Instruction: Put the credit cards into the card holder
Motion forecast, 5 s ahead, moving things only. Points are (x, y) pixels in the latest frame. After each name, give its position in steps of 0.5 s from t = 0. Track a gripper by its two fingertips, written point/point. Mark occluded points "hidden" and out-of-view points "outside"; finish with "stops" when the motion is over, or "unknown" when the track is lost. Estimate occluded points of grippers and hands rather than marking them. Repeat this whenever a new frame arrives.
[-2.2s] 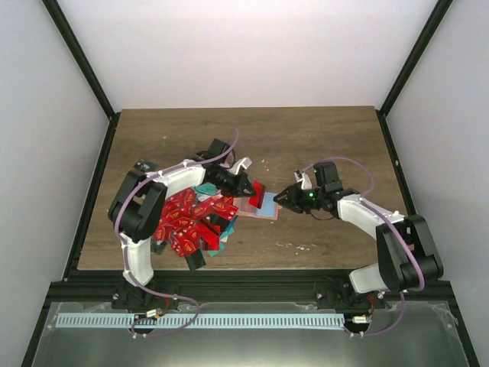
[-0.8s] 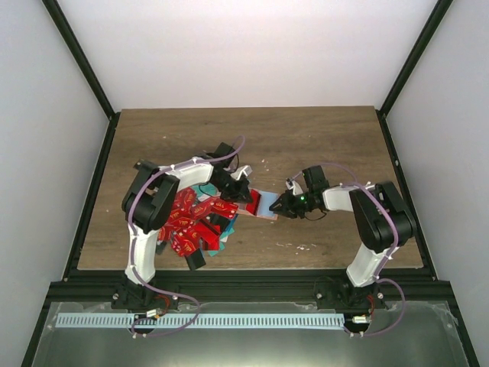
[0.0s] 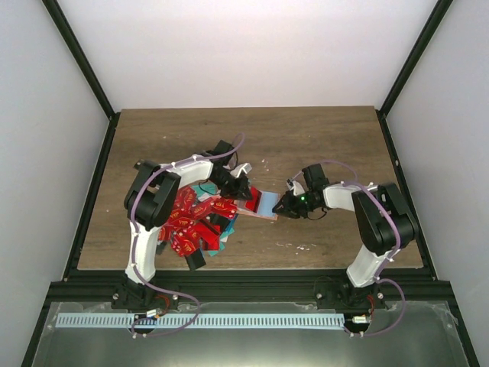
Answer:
red card with black stripe: (253, 199) (254, 199) (256, 199) (260, 201) (263, 202) (264, 202) (266, 203) (267, 203) (268, 203) (266, 203) (264, 203)
robot's left gripper: (252, 199)/(252, 199) (253, 199)/(254, 199) (255, 200)/(255, 200) (257, 200)/(257, 200) (259, 202)/(260, 202) (261, 203)/(261, 203) (263, 203)/(263, 203) (265, 203)/(265, 203) (265, 204)/(269, 202) (257, 206)/(267, 202) (245, 198)/(258, 195)
robot's right gripper: (273, 211)/(277, 213) (275, 212)/(276, 212) (275, 212)/(276, 212) (274, 212)/(276, 212) (275, 212)/(276, 212) (276, 211)/(277, 212) (279, 210)/(281, 210) (279, 210)/(280, 211) (279, 210)/(280, 210) (282, 208)/(283, 209) (284, 210)/(285, 211)

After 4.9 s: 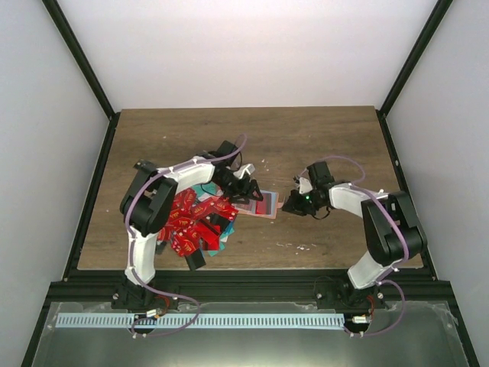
robot's left gripper: (249, 203)/(262, 199) (244, 196)/(249, 195) (254, 201)/(255, 200) (258, 203)/(259, 202) (261, 197)/(263, 197) (263, 195)/(263, 195) (262, 202)/(262, 202) (262, 202)/(262, 202) (262, 202)/(262, 202) (262, 194)/(263, 194) (234, 172)/(236, 172)
robot's right gripper: (283, 209)/(285, 209) (278, 206)/(280, 207) (273, 200)/(275, 201) (274, 204)/(276, 205) (274, 202)/(277, 203) (275, 201)/(279, 204) (275, 202)/(279, 205) (274, 200)/(278, 203) (272, 199)/(276, 201) (270, 199)/(274, 202) (246, 176)/(252, 179)

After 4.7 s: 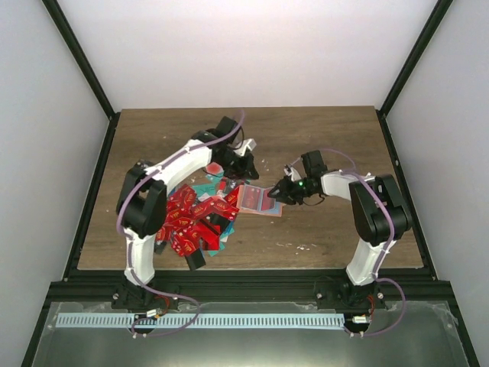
red card with black stripe: (268, 200) (254, 198) (251, 198) hidden hidden hidden hidden hidden hidden hidden hidden
red card with black stripe: (208, 232) (208, 232) (208, 232) (208, 232) (209, 232) (210, 232) (212, 231) (217, 231) (218, 232) (218, 231) (217, 226)
black card: (219, 223) (219, 223) (219, 223) (219, 223) (219, 223) (219, 223) hidden hidden (228, 227) (228, 227) hidden
robot's left gripper: (256, 178)/(257, 177) (207, 180)/(209, 179) (196, 198)/(203, 195) (192, 226)/(200, 224) (198, 235)/(203, 233) (201, 233)/(205, 231) (206, 232)/(209, 231) (210, 233)/(212, 232) (212, 233)/(214, 232) (212, 233)/(214, 232) (202, 220)/(210, 217)
robot's right gripper: (267, 196)/(272, 198) (229, 163)/(234, 167) (242, 181)/(248, 184) (228, 215)/(235, 217) (215, 225)/(222, 227) (212, 228)/(220, 229) (210, 230)/(216, 231) (217, 233)/(224, 234) (225, 240)/(232, 241) (226, 241)/(227, 241) (224, 236)/(225, 236)

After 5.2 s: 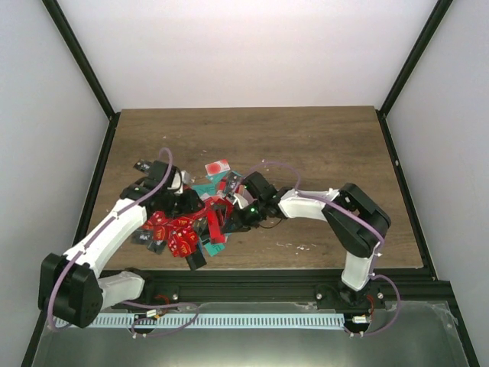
red card with black stripe: (216, 222) (210, 214) (209, 211) (209, 211) (206, 208) (203, 204) (200, 200) (211, 192) (216, 189) (226, 191) (234, 185)
red card with black stripe: (216, 232) (213, 225) (211, 222) (211, 222) (209, 222) (207, 223) stops
robot's left gripper: (194, 209)/(205, 206) (194, 206)/(203, 201) (201, 201)/(205, 198) (200, 198)/(201, 198) (201, 199)/(202, 198) (197, 198)/(197, 198) (193, 191)/(193, 191) (205, 181)/(206, 181) (212, 178)/(212, 178) (215, 179)/(219, 177) (218, 175)/(225, 171)
robot's right gripper: (224, 231)/(224, 231) (220, 222)/(220, 222) (219, 219)/(219, 219) (218, 219)/(218, 219) (217, 216)/(217, 216) (214, 217)/(217, 218) (219, 208)/(226, 209) (220, 198)/(226, 199) (220, 196)/(220, 196) (230, 196)/(230, 196) (252, 186)/(252, 186)

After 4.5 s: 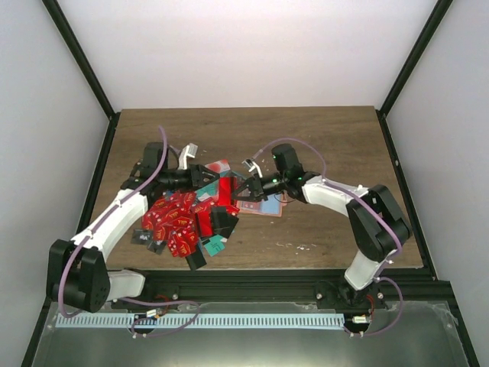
red card with black stripe: (226, 191) (234, 184) (242, 178) (248, 175) (251, 179) (255, 186) (253, 196) (253, 197) (256, 197) (258, 196) (260, 195)
robot's left gripper: (215, 179)/(220, 176) (219, 175)/(225, 172) (228, 175)/(233, 172) (237, 178)/(241, 176) (245, 174)/(245, 174) (254, 186)/(254, 186) (250, 196)/(250, 196) (250, 197)/(251, 197) (253, 197)/(253, 197) (255, 196)/(255, 196) (257, 194)/(257, 194)
robot's right gripper: (232, 196)/(232, 196) (252, 186)/(252, 186) (251, 181)/(251, 181) (250, 180)/(250, 180) (253, 179)/(255, 181) (277, 191)/(279, 193) (281, 208)/(284, 210) stops

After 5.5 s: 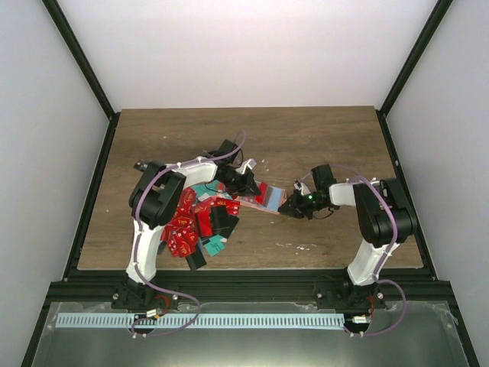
robot's left gripper: (260, 194)/(260, 194) (261, 195)/(261, 195) (264, 196)/(264, 196) (267, 197)/(267, 197) (265, 198)/(270, 196) (260, 201)/(270, 198) (248, 179)/(258, 178) (253, 186)/(254, 186) (263, 191)/(264, 191) (261, 196)/(261, 196) (261, 196)/(261, 196)
robot's right gripper: (279, 210)/(281, 212) (281, 204)/(283, 206) (280, 204)/(281, 204) (280, 204)/(281, 204) (280, 203)/(281, 204) (281, 201)/(282, 202) (284, 191)/(287, 193) (279, 194)/(282, 197) stops

